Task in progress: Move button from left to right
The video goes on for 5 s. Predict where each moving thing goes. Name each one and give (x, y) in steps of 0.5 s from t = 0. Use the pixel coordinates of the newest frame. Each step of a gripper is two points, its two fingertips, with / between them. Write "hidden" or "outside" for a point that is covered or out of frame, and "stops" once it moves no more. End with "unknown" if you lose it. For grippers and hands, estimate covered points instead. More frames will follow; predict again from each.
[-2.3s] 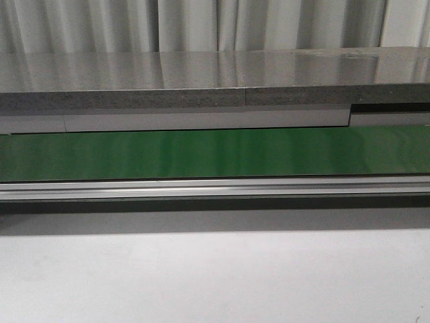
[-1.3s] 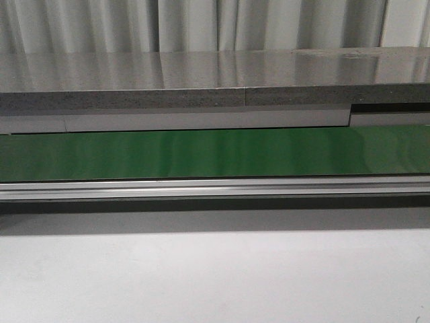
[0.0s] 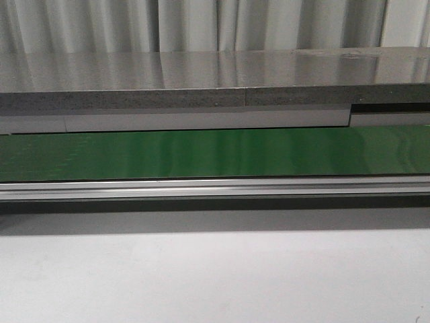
yellow push button with black body: hidden hidden hidden (1, 143) (13, 148) (39, 149) (69, 148) (98, 148) (129, 147) (161, 147) (193, 146)

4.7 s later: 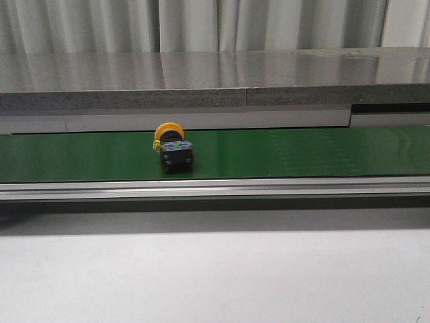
yellow push button with black body: (173, 147) (206, 146) (236, 146) (266, 145) (299, 145) (332, 145) (353, 142) (372, 139) (403, 93) hidden hidden
robot's right gripper: outside outside outside outside outside (395, 90)/outside (371, 134)/(416, 129) (376, 156)/(401, 152) (425, 84)/outside outside outside

